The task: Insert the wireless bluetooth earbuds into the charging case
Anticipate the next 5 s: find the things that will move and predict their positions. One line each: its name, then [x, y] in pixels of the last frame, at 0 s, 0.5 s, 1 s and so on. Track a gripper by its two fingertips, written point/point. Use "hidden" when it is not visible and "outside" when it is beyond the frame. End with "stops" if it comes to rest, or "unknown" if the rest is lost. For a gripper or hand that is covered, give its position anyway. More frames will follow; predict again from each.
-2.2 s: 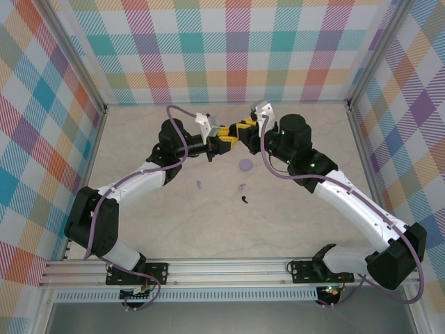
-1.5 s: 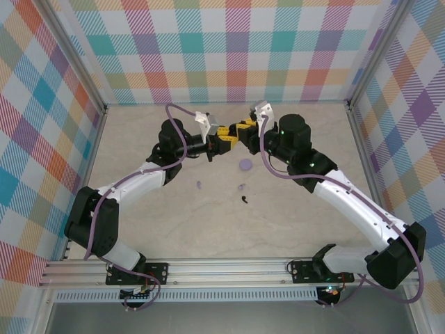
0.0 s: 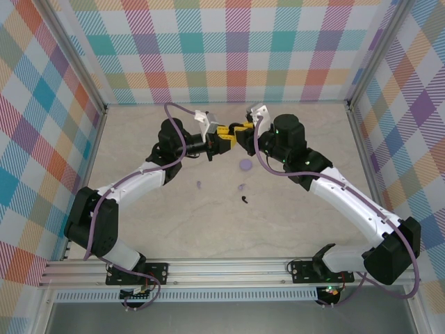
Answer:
robot's right gripper: [235, 129]/[239, 127] [235, 131]/[239, 128] [233, 132]/[239, 128] [231, 131]/[240, 126] [232, 128]/[243, 122] [238, 124]/[251, 119] [236, 134]/[247, 129] [239, 136]/[251, 132] [242, 137]/[255, 132] [245, 136]/[258, 131] [255, 146]/[269, 143]

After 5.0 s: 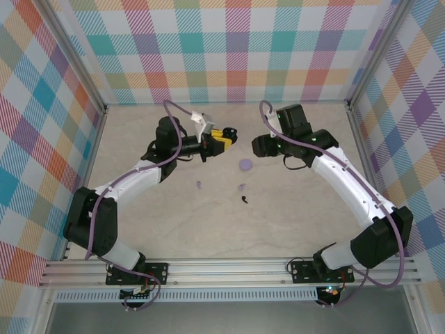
black charging case: [229, 135] [223, 145] [219, 154] [218, 157] stops
black earbud: [244, 199] [244, 199] [244, 199] [244, 199] [244, 199] [244, 199] [244, 200] [245, 200] [253, 193] [258, 189] [257, 189]
robot's left gripper: [228, 138]/[230, 141] [220, 148]/[221, 152] [217, 157]/[218, 160] [217, 160]/[218, 164] stops
robot's right gripper: [255, 146]/[269, 142] [251, 185]/[263, 182] [245, 201]/[254, 199] [241, 198]/[248, 196] [240, 198]/[247, 195] [240, 199]/[247, 196] [240, 200]/[247, 197] [242, 199]/[246, 197] [253, 190]/[257, 189] [253, 188]/[261, 187] [252, 189]/[260, 187]

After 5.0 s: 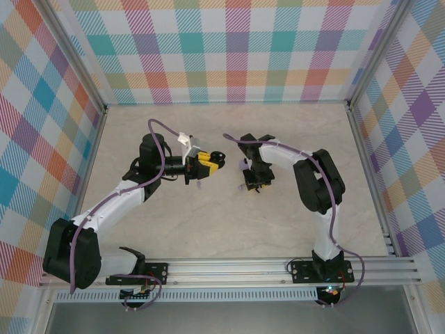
black charging case: [217, 159] [217, 159] [217, 160] [216, 159] [217, 156] [218, 154] [223, 151] [229, 146] [232, 145] stops
black earbud: [257, 189] [257, 189] [257, 189] [262, 182] [254, 170] [245, 158] [240, 145] [233, 141] [230, 140] stops
robot's left gripper: [216, 162]/[217, 166] [216, 162]/[217, 165] [216, 162]/[217, 166] [215, 161]/[217, 165] [214, 159]/[216, 161] [218, 157]/[220, 159] [223, 155]/[225, 158] [229, 148]/[231, 152] stops
robot's right gripper: [252, 189]/[260, 187] [252, 189]/[258, 187] [253, 188]/[258, 187] [259, 180]/[263, 180] [254, 174]/[257, 175] [244, 154]/[247, 156] [240, 138]/[242, 139] [232, 135]/[234, 136] [230, 137]/[231, 138] stops

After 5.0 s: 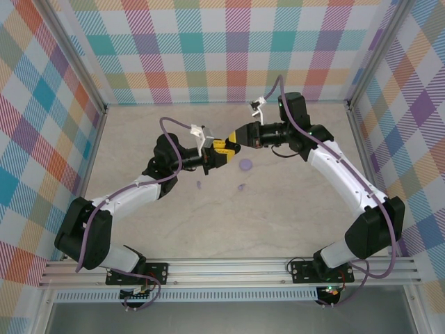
black charging case: [233, 146] [233, 145] [233, 145] [232, 145] [232, 144] [230, 138] [228, 131] stops
black earbud: [230, 143] [230, 143] [229, 144] [227, 145] [228, 144] [229, 139] [229, 134] stops
robot's left gripper: [232, 148]/[234, 152] [232, 148]/[233, 151] [232, 148]/[233, 151] [231, 147]/[233, 150] [231, 146]/[233, 150] [229, 142]/[231, 145] [229, 136]/[231, 139] stops
robot's right gripper: [229, 139]/[231, 139] [230, 139]/[232, 140] [228, 140]/[231, 140] [227, 142]/[229, 142] [228, 141]/[231, 140] [232, 133]/[235, 133] [229, 130]/[231, 130] [229, 125]/[232, 125] [228, 126]/[231, 126] stops

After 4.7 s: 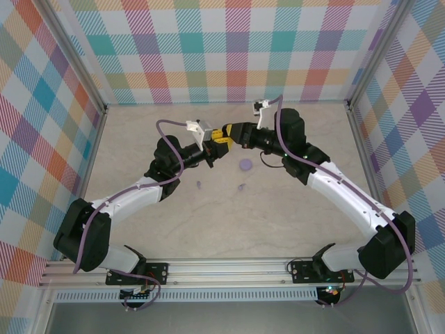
black charging case: [229, 131] [229, 132] [229, 132] [229, 133] [230, 133] [228, 137] [217, 144] [211, 148] stops
black earbud: [228, 134] [228, 134] hidden hidden [248, 188] [249, 197] [250, 200] hidden [249, 199] stops
robot's left gripper: [230, 135]/[232, 139] [230, 135]/[233, 139] [230, 136]/[232, 140] [229, 137]/[232, 140] [231, 137]/[233, 141] [228, 138]/[231, 142] [214, 146]/[217, 149] [209, 151]/[212, 153] stops
robot's right gripper: [227, 128]/[231, 128] [228, 128]/[232, 128] [229, 130]/[233, 130] [229, 131]/[235, 131] [229, 131]/[238, 130] [241, 137]/[252, 137] [254, 181]/[265, 182] [247, 203]/[256, 204] [243, 198]/[252, 200] [238, 193]/[248, 193] [245, 200]/[254, 200]

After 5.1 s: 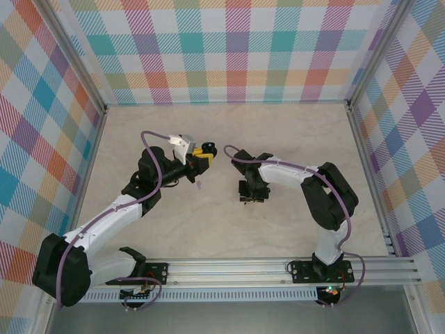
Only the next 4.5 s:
robot's right gripper: [245, 200]/[254, 201] [241, 198]/[248, 199] [240, 201]/[247, 200] [238, 201]/[245, 198] [235, 201]/[243, 196] [236, 202]/[243, 196] [241, 197]/[249, 192] [243, 192]/[252, 188] [241, 197]/[251, 193] [240, 199]/[248, 196]

